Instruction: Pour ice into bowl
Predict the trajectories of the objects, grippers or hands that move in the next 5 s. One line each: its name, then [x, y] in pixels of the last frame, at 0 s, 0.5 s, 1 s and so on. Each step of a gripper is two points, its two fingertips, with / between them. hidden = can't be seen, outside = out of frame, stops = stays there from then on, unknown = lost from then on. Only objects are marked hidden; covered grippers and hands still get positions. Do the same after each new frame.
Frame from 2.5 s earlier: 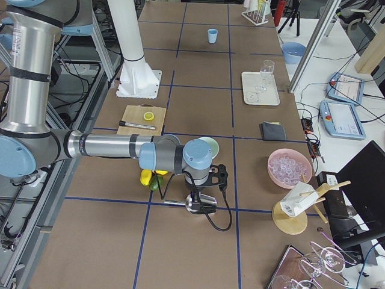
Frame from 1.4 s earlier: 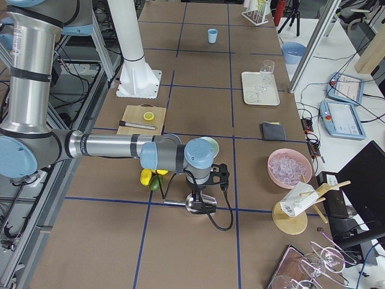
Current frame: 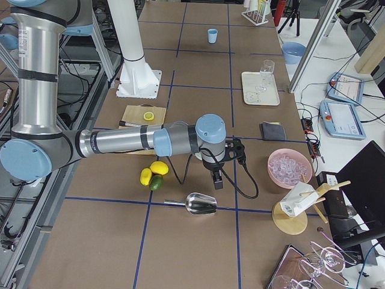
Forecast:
pale green bowl: [206, 149] [206, 149] [206, 149] [206, 149] [207, 147] [209, 133] [211, 120] [212, 91] [211, 79] [208, 78] [207, 80]
robot's right gripper: [213, 165]/[218, 185] [215, 156]/[221, 175] [210, 148]/[214, 165] [205, 148]/[208, 163] [204, 155]/[206, 165] [207, 151]/[207, 152] [213, 126]/[214, 127] [213, 94]/[213, 94] [209, 82]/[209, 83] [206, 85]/[206, 86] [206, 87]/[206, 88]

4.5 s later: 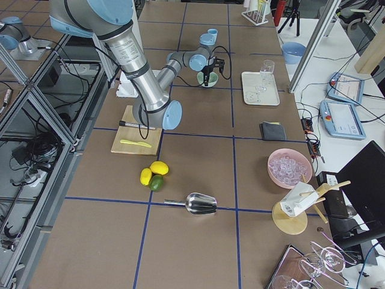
robot's left gripper: outside outside outside outside outside outside [224, 6]/[221, 11] [218, 22]/[217, 25] [215, 29]/[214, 32] [214, 29]/[213, 32] [218, 22]/[217, 26]
robot's right gripper: [206, 86]/[206, 86] [206, 88]/[206, 88] [209, 85]/[209, 92] [228, 86]/[229, 97] [245, 107]/[250, 121] [240, 146]/[246, 163] [229, 165]/[235, 183] [225, 170]/[231, 189] stops

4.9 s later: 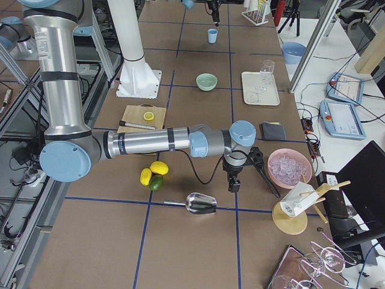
robot's left gripper: [217, 23]/[216, 27] [220, 13]/[220, 17] [218, 19]/[218, 23] [215, 24]/[215, 29] [214, 28]/[214, 34] [213, 30]/[214, 37] [213, 33]/[213, 40] [212, 34]/[213, 41] stops

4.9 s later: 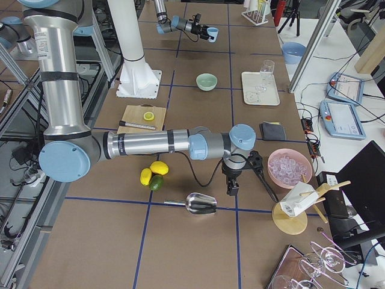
light blue cup: [212, 34] [214, 41] [216, 48] [217, 53] [214, 55] [212, 57] [209, 58] [208, 59] [208, 59] [212, 56] [217, 53]
clear ice cubes: hidden hidden hidden hidden hidden [211, 60] [208, 66] [206, 74] [206, 81] stops
robot's left gripper: [215, 35]/[213, 40] [217, 43]/[214, 47] [220, 49]/[217, 56] [222, 53]/[219, 62] [219, 54]/[216, 64] [217, 53]/[214, 61] [214, 55]/[212, 61] [212, 57]/[211, 62] [212, 57]/[211, 62] [214, 54]/[212, 60] [222, 47]/[219, 57]
robot's right gripper: [224, 174]/[229, 193] [222, 177]/[226, 197] [219, 182]/[223, 202] [218, 185]/[221, 206] [218, 190]/[219, 211] [217, 194]/[218, 215] [216, 198]/[216, 219] [215, 200]/[215, 221] stops

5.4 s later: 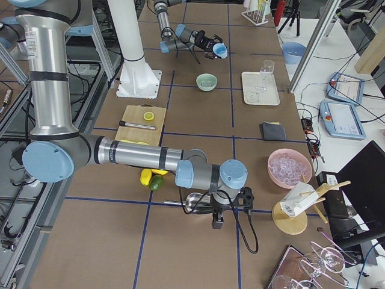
light blue cup: [220, 51] [221, 44] [220, 37] [219, 30] [218, 25] [217, 27] [216, 29] [214, 31] [213, 33] stops
robot's left gripper: [226, 49]/[221, 58] [225, 44]/[220, 50] [222, 38]/[219, 42] [221, 26]/[219, 30] [220, 24]/[219, 30] [219, 27]/[218, 31] [218, 29]/[217, 33] [216, 31]/[215, 36] [214, 33]/[213, 38] stops
robot's right gripper: [215, 202]/[214, 224] [214, 203]/[214, 225] [211, 205]/[210, 227] [208, 207]/[208, 229] [209, 207]/[209, 229] [210, 206]/[210, 228] stops

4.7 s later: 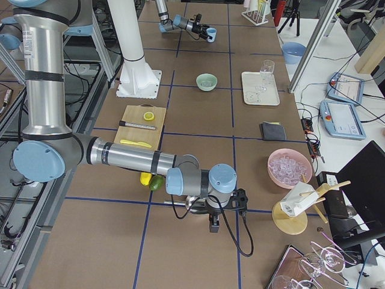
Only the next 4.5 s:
robot's left gripper: [213, 33]/[212, 39] [214, 29]/[213, 35] [215, 25]/[214, 31] [219, 23]/[216, 30] [232, 15]/[226, 24] [239, 1]/[233, 11] outside/[229, 2] outside stops
robot's right gripper: [212, 205]/[212, 227] [213, 205]/[213, 227] [213, 204]/[214, 226] [213, 204]/[214, 226] [213, 204]/[214, 226] [213, 205]/[213, 227] [213, 204]/[214, 226] [219, 198]/[221, 219] [224, 167]/[231, 185] [219, 126]/[224, 141]

